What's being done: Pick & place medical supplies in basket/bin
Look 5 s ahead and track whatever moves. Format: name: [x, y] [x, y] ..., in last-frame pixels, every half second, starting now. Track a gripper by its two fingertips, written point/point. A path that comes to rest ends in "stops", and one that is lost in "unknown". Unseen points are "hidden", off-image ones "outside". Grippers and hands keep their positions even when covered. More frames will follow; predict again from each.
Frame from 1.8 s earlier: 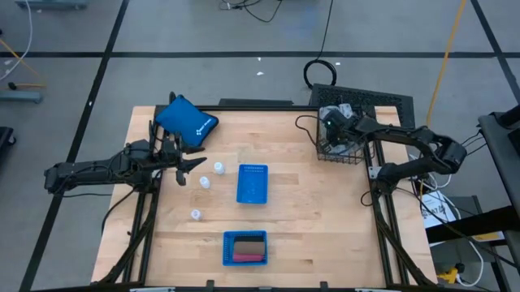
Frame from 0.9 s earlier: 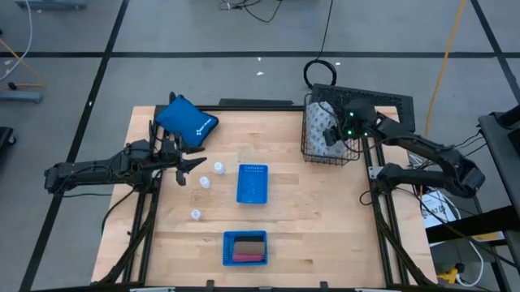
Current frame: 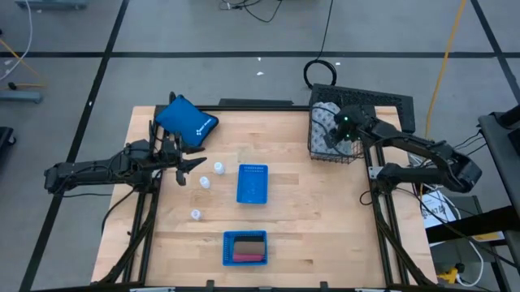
robot's right gripper: [330, 131]/[336, 128] [330, 118]/[337, 115] [328, 118]/[329, 117] [331, 119]/[331, 119] [345, 142]/[345, 142] [337, 139]/[337, 139] [336, 149]/[336, 149] [338, 126]/[338, 126] [341, 125]/[341, 125] [325, 146]/[325, 146] [327, 160]/[327, 160]

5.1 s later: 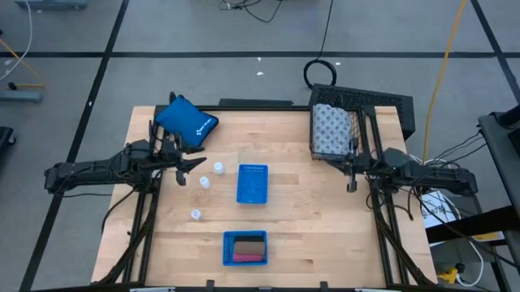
robot's left gripper: [206, 149]/[207, 159] [206, 149]/[207, 159] [207, 149]/[207, 159] [205, 147]/[206, 156] [199, 142]/[196, 151] [216, 172]/[212, 186] [198, 206]/[204, 215] [186, 222]/[195, 230] [188, 224]/[197, 233] [191, 215]/[201, 223] [190, 215]/[200, 224]
robot's right gripper: [329, 161]/[329, 161] [326, 169]/[326, 169] stops

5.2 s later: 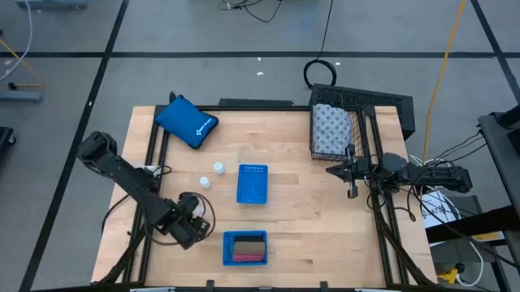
small white bottle: [197, 213] hidden hidden hidden hidden hidden hidden hidden hidden [244, 162] [256, 160]
robot's left gripper: [188, 217]/[199, 223] [192, 212]/[205, 216] [193, 210]/[206, 214] [193, 212]/[205, 215] [194, 211]/[206, 214] [194, 211]/[206, 214] [196, 212]/[203, 214] [201, 209]/[207, 212] [225, 189]/[231, 193] [243, 155]/[248, 160] [253, 156]/[256, 162]

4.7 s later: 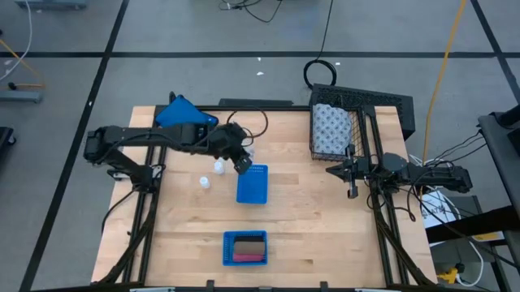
small white bottle: [248, 154] [260, 165] hidden hidden hidden [259, 176] stops
robot's left gripper: [245, 149]/[250, 155] [257, 162]/[260, 168] [256, 170]/[259, 176] [258, 171]/[262, 177] [258, 170]/[263, 179] [258, 160]/[262, 170] [228, 160]/[234, 169] [204, 170]/[213, 176] [191, 178]/[202, 182] [199, 178]/[211, 183] [200, 180]/[211, 185]

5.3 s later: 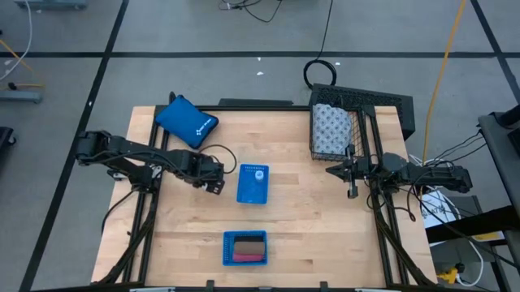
small white bottle: [205, 182] [205, 182] [205, 182] [205, 182] [205, 182] [205, 182] hidden hidden hidden [261, 158] [268, 153]
robot's left gripper: [200, 182]/[212, 187] [201, 182]/[211, 188] [201, 181]/[212, 187] [201, 181]/[212, 187] [201, 180]/[212, 186] [201, 181]/[212, 186] [203, 182]/[209, 185] [204, 184]/[210, 186] [222, 177]/[227, 181] [255, 157]/[259, 163] [267, 147]/[270, 153]

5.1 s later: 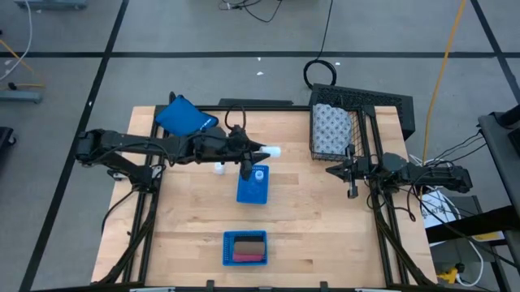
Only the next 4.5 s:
small white bottle: [270, 152] [278, 154] [279, 159] hidden hidden hidden hidden hidden hidden hidden
robot's left gripper: [268, 147]/[270, 154] [276, 148]/[278, 155] [278, 155]/[281, 162] [250, 157]/[253, 163] [245, 164]/[250, 170] [246, 169]/[251, 174] [247, 170]/[251, 175] stops

